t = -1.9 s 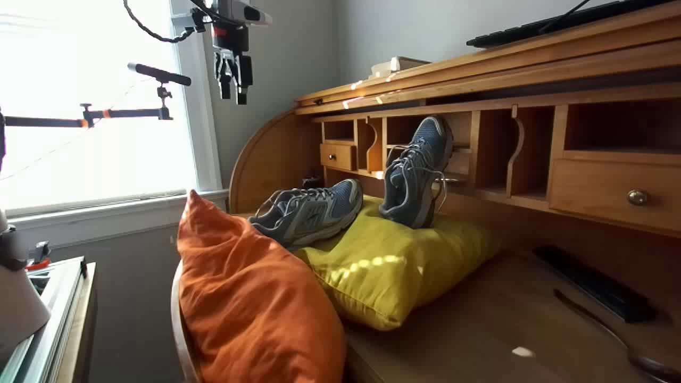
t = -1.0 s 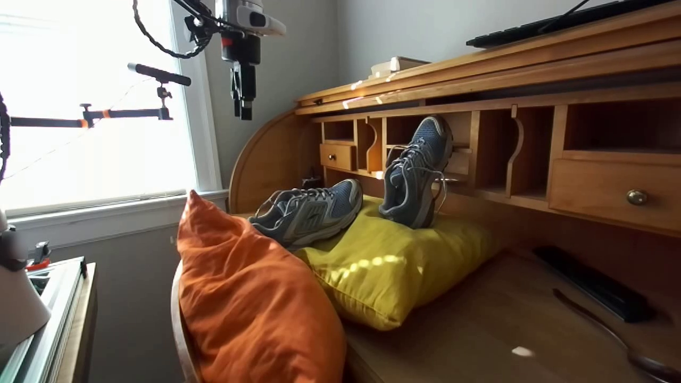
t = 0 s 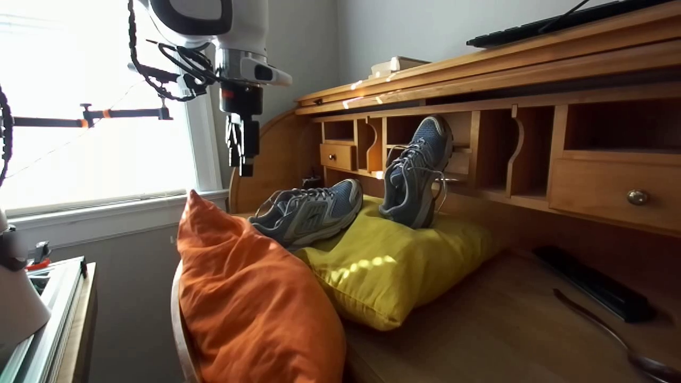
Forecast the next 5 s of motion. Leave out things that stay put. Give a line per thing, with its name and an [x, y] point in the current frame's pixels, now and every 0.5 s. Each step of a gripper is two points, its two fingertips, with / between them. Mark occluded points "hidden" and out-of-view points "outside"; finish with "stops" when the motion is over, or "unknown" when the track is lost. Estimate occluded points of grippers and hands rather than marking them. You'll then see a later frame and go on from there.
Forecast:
blue and grey sneaker: [308, 215] [308, 215] [308, 215] [308, 215] [307, 214] [306, 209] [302, 190] [300, 161] [308, 123] [317, 100] [318, 100]
gripper: [248, 177]/[236, 168] [246, 189]/[235, 179] [258, 210]/[246, 199] [277, 221]/[261, 211] [275, 227]/[268, 222] [274, 213]/[273, 211] [275, 188]/[274, 187] [270, 159]/[268, 158] [284, 119]/[282, 120] [292, 98]/[290, 98] [292, 98]/[290, 99]

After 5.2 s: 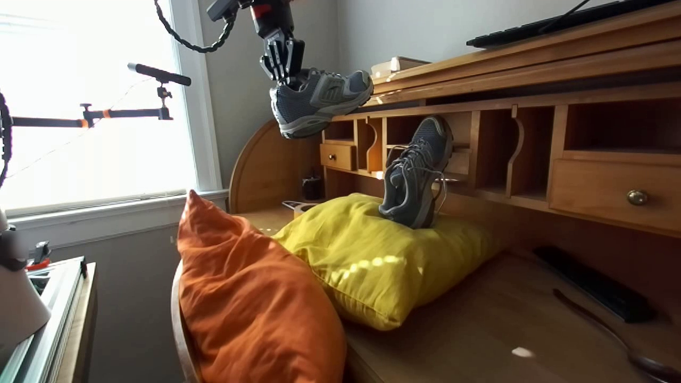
blue and grey sneaker: [318, 100] [338, 75] [358, 58] [372, 53] [384, 50] [398, 47] [408, 45] [411, 45] stops
gripper: [293, 98]/[291, 99] [313, 74]/[310, 75] [334, 55]/[332, 56] [349, 53]/[346, 54] [361, 45]/[358, 47] [376, 45]/[373, 47] [386, 45]/[384, 47] [392, 42]/[389, 43] [395, 42]/[392, 43] [403, 40]/[392, 45] [408, 11]/[382, 27]

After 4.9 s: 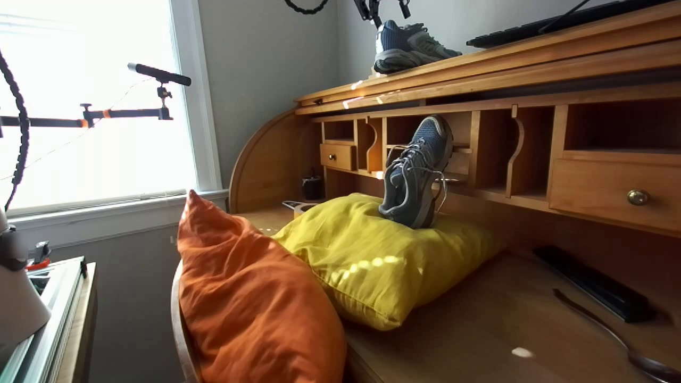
gripper: [409, 17]/[385, 31] outside/[374, 5] [369, 5]/[347, 24] [355, 68]/[331, 78] [365, 142]/[337, 146] [382, 176]/[351, 180] [406, 185]/[374, 189] [414, 195]/[383, 199] [425, 196]/[394, 199] [433, 199]/[402, 202] [427, 206]/[410, 207]

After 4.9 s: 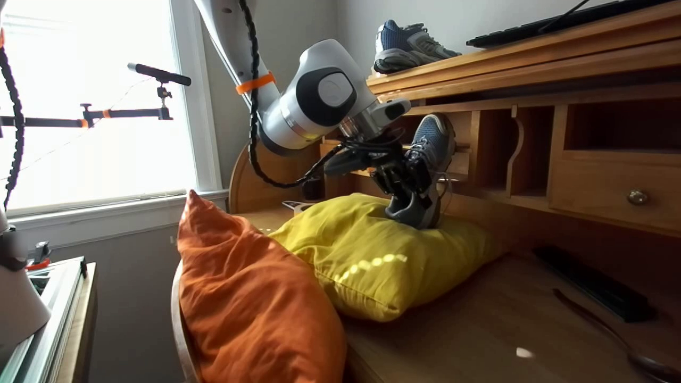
blue and grey sneaker: [422, 173] [423, 173] [420, 170] [411, 159] [389, 158] [365, 159] [345, 138] [338, 107] [335, 130] [331, 180] [332, 221]
gripper: [428, 206]/[409, 207] [422, 208]/[418, 208] [416, 203]/[413, 203] [400, 184]/[396, 184] [377, 156]/[374, 157] [358, 139]/[356, 140] [346, 104]/[344, 106] [340, 70]/[338, 73] [332, 36]/[329, 39] outside/[336, 2] outside

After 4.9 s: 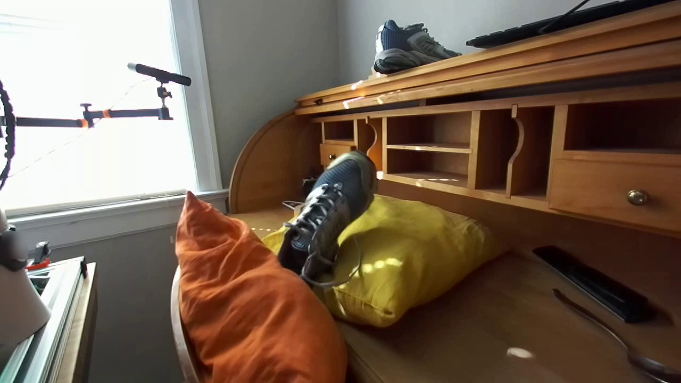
blue and grey sneaker: [328, 216] [342, 232] [342, 232] [342, 232] [342, 232] [342, 232] [342, 232] [342, 232] [344, 233] [349, 234] [355, 236]
gripper: outside [348, 13]/[339, 27] [326, 66]/[316, 85] [306, 135]/[301, 142] [309, 187]/[303, 183] [304, 213]/[299, 204] [305, 225]/[302, 215] [310, 229]/[307, 219] [315, 232]/[311, 222] [320, 236]/[318, 232] [326, 238]/[325, 236]

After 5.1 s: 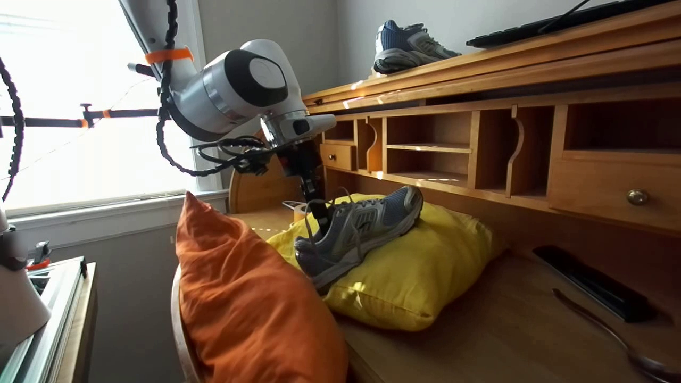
blue and grey sneaker: [356, 236] [372, 202] [371, 177] [369, 154] [355, 120] [349, 86] [348, 57] [356, 38] [367, 21] [389, 14] [408, 14]
gripper: [330, 235]/[329, 234] [353, 190]/[352, 188] [356, 156]/[355, 157] [357, 139]/[356, 140] [342, 109]/[340, 112] [334, 77]/[331, 81] [333, 49]/[330, 54] [338, 27]/[335, 32] [347, 8]/[344, 13] outside/[364, 5] [392, 0]/[387, 7]

